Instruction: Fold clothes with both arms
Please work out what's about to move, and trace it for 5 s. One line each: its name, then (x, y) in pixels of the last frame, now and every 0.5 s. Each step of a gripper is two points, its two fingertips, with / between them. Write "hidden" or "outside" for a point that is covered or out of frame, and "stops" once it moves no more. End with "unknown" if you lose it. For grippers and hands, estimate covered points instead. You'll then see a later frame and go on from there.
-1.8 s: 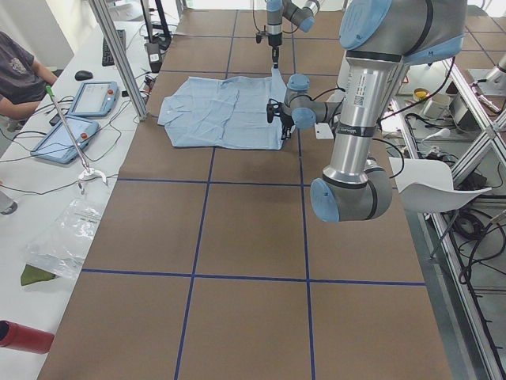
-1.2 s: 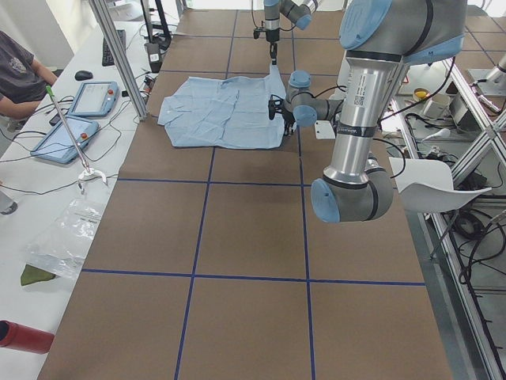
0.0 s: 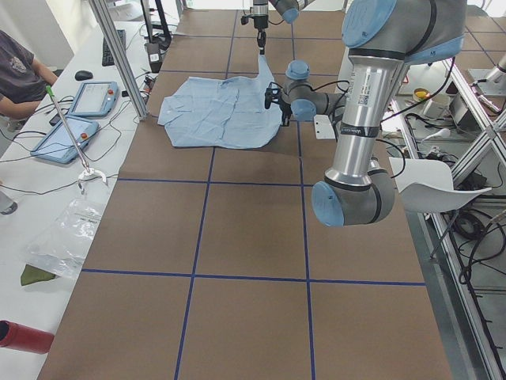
light blue shirt: (225, 111) (219, 109) (214, 109) (209, 109) (205, 109) (204, 110) stops
robot's left gripper: (284, 126)/(284, 126) (258, 118)/(258, 118) (233, 117)/(233, 117) (207, 117)/(207, 116) (190, 122)/(190, 122) (183, 129)/(183, 129) (180, 134)/(180, 134) (179, 133)/(179, 133) (178, 135)/(179, 131) (178, 138)/(180, 122) (179, 135)/(181, 117)
robot's right gripper: (263, 56)/(263, 56) (254, 53)/(254, 53) (235, 49)/(235, 49) (216, 48)/(216, 48) (206, 53)/(206, 53) (198, 59)/(198, 59) (196, 63)/(196, 63) (194, 63)/(194, 63) (193, 65)/(194, 64) (194, 67)/(200, 61) (217, 75)/(221, 69)

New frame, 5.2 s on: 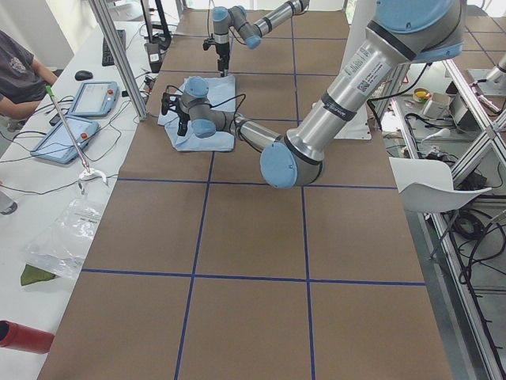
light blue shirt: (202, 113) (202, 113) (205, 111) (215, 105) (227, 99) (250, 93) (261, 91) (270, 90) stops
robot's left gripper: (180, 134)/(181, 116) (180, 133)/(182, 115) (181, 134)/(182, 116) (181, 135)/(183, 117) (183, 135)/(184, 117) (185, 136)/(187, 118) (187, 137)/(189, 118) (208, 131)/(208, 112) (233, 121)/(230, 104) (245, 122)/(241, 106) (249, 125)/(245, 110)
robot's right gripper: (223, 78)/(227, 71) (227, 81)/(230, 74) (230, 78)/(230, 78) (234, 75)/(234, 75) (264, 59)/(264, 59) (303, 60)/(303, 60) (324, 68)/(324, 68) (299, 65)/(299, 62) (273, 56)/(275, 54) (269, 56)/(271, 54) (269, 56)/(271, 54)

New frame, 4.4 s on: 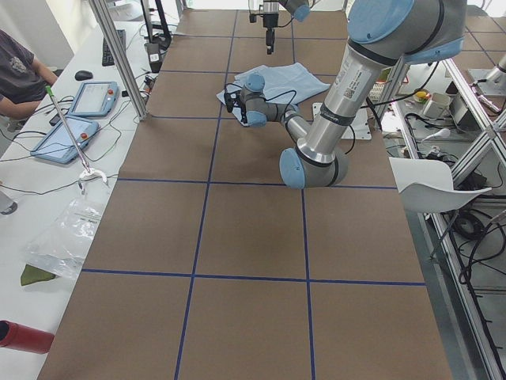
light blue shirt: (270, 89) (270, 89) (270, 89) (270, 89) (270, 89) (270, 90) (263, 94) (255, 98) (241, 105) (230, 109) (229, 110)
robot's left gripper: (242, 121)/(238, 105) (248, 124)/(245, 109) (249, 125)/(245, 110) (250, 125)/(246, 111) (250, 124)/(247, 112) (248, 119)/(248, 117) (236, 119)/(236, 119) (205, 119)/(205, 119) (181, 116)/(181, 116) (176, 115)/(176, 115) (176, 120)/(176, 107)

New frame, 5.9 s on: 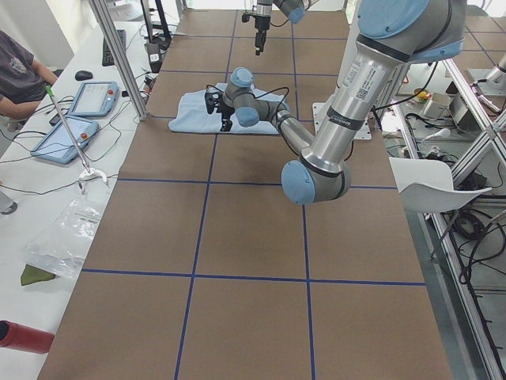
robot's left gripper: (221, 131)/(217, 114) (265, 135)/(258, 119) (285, 137)/(277, 122) (285, 136)/(278, 123) (283, 134)/(279, 126) (281, 132)/(278, 127) (279, 133)/(276, 128) (278, 131)/(277, 130) stops
robot's right gripper: (258, 57)/(261, 53) (258, 57)/(261, 53) (258, 57)/(261, 53) (258, 57)/(261, 53) (258, 57)/(261, 53) (258, 57)/(261, 53) (258, 57)/(261, 53) (258, 58)/(261, 54) (261, 67)/(265, 62) (270, 84)/(276, 78) (273, 97)/(280, 89)

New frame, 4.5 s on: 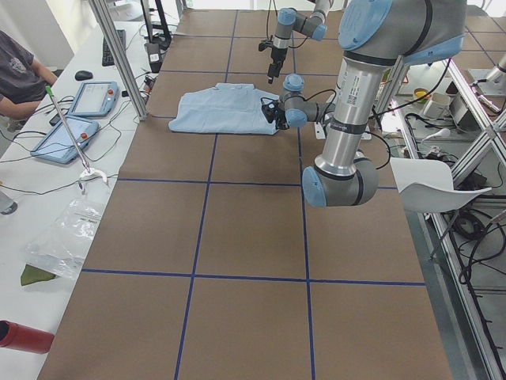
robot's right gripper: (270, 85)/(276, 79) (273, 97)/(280, 89) (275, 102)/(282, 93) (275, 103)/(282, 94) stops

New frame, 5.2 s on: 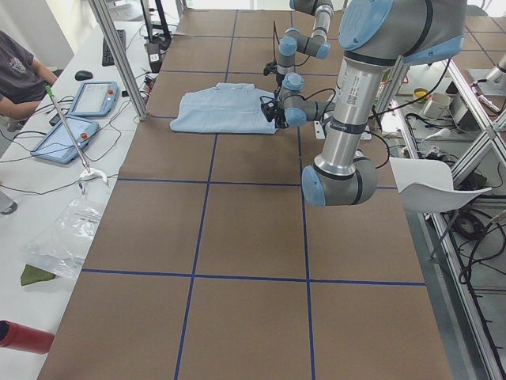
light blue shirt: (229, 110) (230, 109) (230, 109) (231, 109) (243, 108) (259, 108) (257, 109) (251, 110) (246, 111) (244, 111) (241, 111)
robot's left gripper: (276, 127)/(276, 127) (276, 127)/(276, 127) (276, 127)/(276, 126) (278, 121)/(278, 120) (290, 114)/(289, 114) (311, 104)/(311, 103) (301, 101)/(301, 101) (266, 99)/(266, 99) (239, 110)/(239, 110) (225, 113)/(225, 113) (224, 113)/(224, 113)
robot's right gripper: (279, 104)/(282, 99) (280, 102)/(281, 101) (279, 100)/(279, 100) (280, 97)/(280, 97) (289, 92)/(289, 91) (304, 84)/(305, 84) (291, 80)/(291, 79) (266, 76)/(266, 76) (240, 84)/(240, 84) (227, 88)/(227, 88) (225, 90)/(225, 90)

